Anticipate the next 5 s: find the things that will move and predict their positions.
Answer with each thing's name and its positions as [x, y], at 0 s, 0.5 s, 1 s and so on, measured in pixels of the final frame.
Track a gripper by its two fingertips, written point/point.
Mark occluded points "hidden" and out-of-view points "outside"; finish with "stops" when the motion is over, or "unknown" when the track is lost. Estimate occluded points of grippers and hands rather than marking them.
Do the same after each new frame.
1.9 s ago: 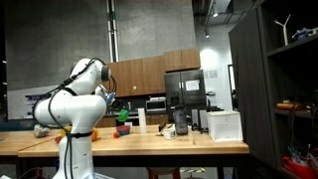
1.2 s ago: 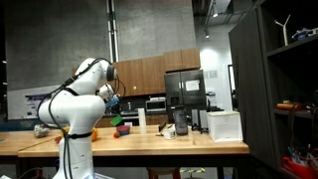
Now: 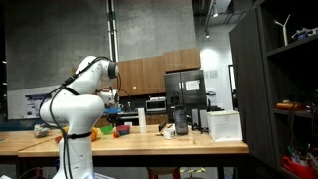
gripper: [114, 127]/[113, 127] [116, 128]/[116, 128] [120, 127]/[117, 128] [123, 124]/[115, 124] [125, 121]/[116, 121] [125, 121]/[116, 122] [125, 121]/[116, 122] [127, 122]/[118, 123] [129, 122]/[120, 122] [129, 124]/[121, 125] [130, 127]/[122, 127]

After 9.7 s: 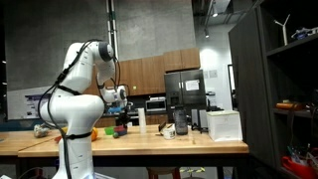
pink bowl: [120, 129] [120, 129] [120, 129] [120, 129] [120, 128] [121, 127] [121, 127] [121, 125] [122, 123] stops
gripper: [126, 128]/[126, 128] [128, 128]/[123, 128] [128, 128]/[122, 128] [126, 128]/[124, 128] [126, 127]/[125, 127] [126, 125]/[125, 125] [126, 124]/[126, 124] [126, 123]/[126, 123] [126, 119]/[126, 119] stops

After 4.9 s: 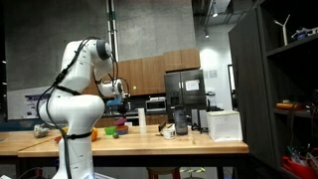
gripper: [125, 118]/[125, 118] [123, 118]/[123, 118] [122, 117]/[122, 117] [121, 116]/[121, 116] [121, 116]/[120, 116] [120, 115]/[120, 115] [119, 116]/[119, 116] [119, 116]/[119, 116] [119, 115]/[119, 116] [120, 114]/[120, 114] [120, 113]/[119, 113]

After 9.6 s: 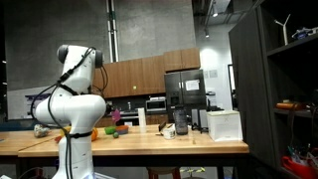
pink bowl: [116, 115] [116, 115] [115, 114] [115, 114] [115, 114] [117, 115] [119, 116] [121, 118] [122, 120] [120, 120] [119, 120]
gripper: [115, 110]/[115, 110] [115, 109]/[115, 110] [115, 109]/[114, 109] [114, 108]/[114, 108] [114, 108]/[114, 109] [115, 110]/[115, 110] [122, 108]/[122, 108] [125, 111]/[125, 111] [127, 117]/[126, 117] stops

